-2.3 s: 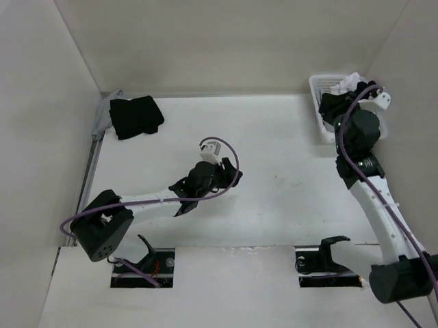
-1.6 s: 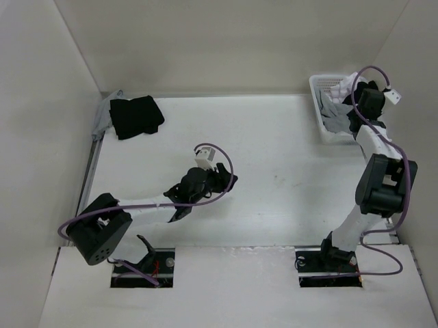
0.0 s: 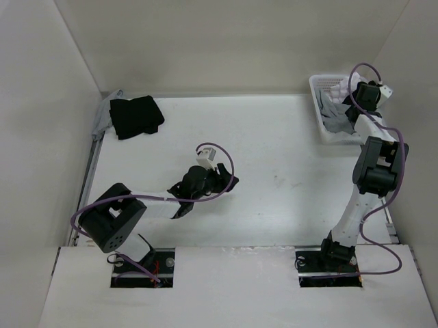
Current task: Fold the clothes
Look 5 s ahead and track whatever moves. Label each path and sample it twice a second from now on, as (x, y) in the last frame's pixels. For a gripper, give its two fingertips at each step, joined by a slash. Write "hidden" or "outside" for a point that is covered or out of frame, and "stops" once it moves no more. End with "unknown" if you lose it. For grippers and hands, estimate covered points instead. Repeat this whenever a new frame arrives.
gray tank top: (339, 116) (338, 111) (338, 97) (316, 54) (292, 131) (277, 198) (278, 180) (261, 167) (214, 160) (223, 159) (229, 155)
robot's left gripper: (228, 178)/(238, 179) (228, 178)/(237, 178) (228, 179)/(237, 179) (219, 172)/(228, 170) (190, 166)/(196, 161) (215, 194)/(222, 193) (242, 221)/(252, 227) (249, 210)/(251, 211) (175, 126)/(178, 125) (170, 93)/(172, 92) (214, 133)/(222, 133)
robot's right gripper: (354, 113)/(357, 116) (352, 120)/(352, 120) (351, 114)/(351, 114) outside (330, 23)/(330, 23) (284, 116)/(284, 116) (294, 98)/(294, 98) (300, 97)/(300, 97) (314, 116)/(314, 116) (273, 182)/(273, 182) (275, 189)/(275, 189)

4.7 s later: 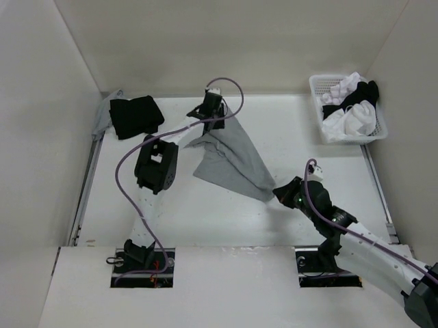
gray tank top: (233, 159) (227, 153) (225, 156) (223, 159) (215, 160) (232, 171) (224, 184) (224, 139) (224, 117) (217, 165) (216, 156)
robot's left gripper: (214, 124)/(222, 124) (194, 155)/(202, 154) (187, 174)/(195, 172) (196, 170)/(198, 169) (190, 151)/(191, 151) (88, 113)/(90, 113) (146, 106)/(148, 105) (143, 54)/(144, 52) (142, 96)/(144, 95) (156, 184)/(158, 183) (156, 154)/(158, 152)
robot's right gripper: (273, 190)/(273, 190) (276, 186)/(276, 186) (275, 186)/(275, 186) (276, 187)/(276, 187) (280, 174)/(280, 174) (371, 119)/(371, 119) (300, 105)/(300, 105) (290, 41)/(290, 41) (296, 100)/(296, 100) (267, 209)/(267, 209) (268, 168)/(268, 168)

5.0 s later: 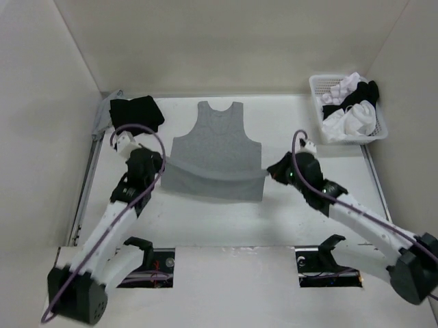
gray tank top: (216, 158) (217, 135) (217, 135) (217, 135) (217, 135) (218, 149) (218, 166) (220, 178) (222, 179) (225, 180) (226, 182)
robot's left gripper: (156, 153)/(158, 152) (164, 93)/(169, 88) (166, 156)/(172, 150) (167, 159)/(172, 152) (170, 159)/(172, 154) (171, 158)/(172, 157) (159, 143)/(159, 142) (152, 147)/(153, 146) (176, 142)/(177, 140) (175, 153)/(175, 152) (172, 170)/(173, 169)
robot's right gripper: (268, 168)/(268, 168) (261, 87)/(265, 90) (260, 149)/(260, 149) (261, 159)/(265, 162) (260, 162)/(263, 165) (259, 162)/(259, 162) (275, 151)/(275, 151) (288, 154)/(288, 154) (276, 140)/(276, 140) (279, 161)/(279, 161) (280, 184)/(280, 184)

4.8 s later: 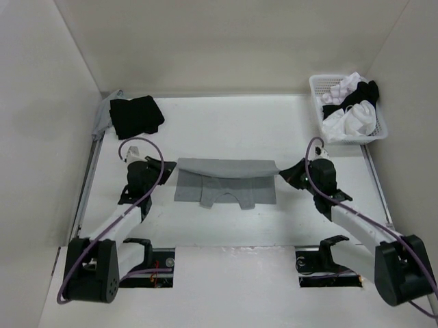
gray tank top: (226, 181) (226, 183) (226, 186) (226, 186) (224, 185) (221, 184) (212, 184) (204, 184) stops
robot's left gripper: (173, 163)/(174, 162) (172, 179)/(173, 178) (167, 188)/(169, 184) (190, 181)/(194, 178) (197, 179)/(201, 177) (189, 173)/(193, 171) (167, 165)/(170, 162) (182, 170)/(186, 167) (187, 192)/(191, 189) (183, 189)/(188, 186) (163, 181)/(171, 175)
robot's right gripper: (280, 171)/(280, 171) (277, 193)/(277, 193) (278, 200)/(284, 205) (272, 193)/(276, 195) (275, 182)/(275, 182) (241, 168)/(241, 168) (184, 174)/(188, 174) (204, 174)/(204, 174) (199, 170)/(199, 170) (200, 158)/(200, 158) (240, 141)/(245, 143)

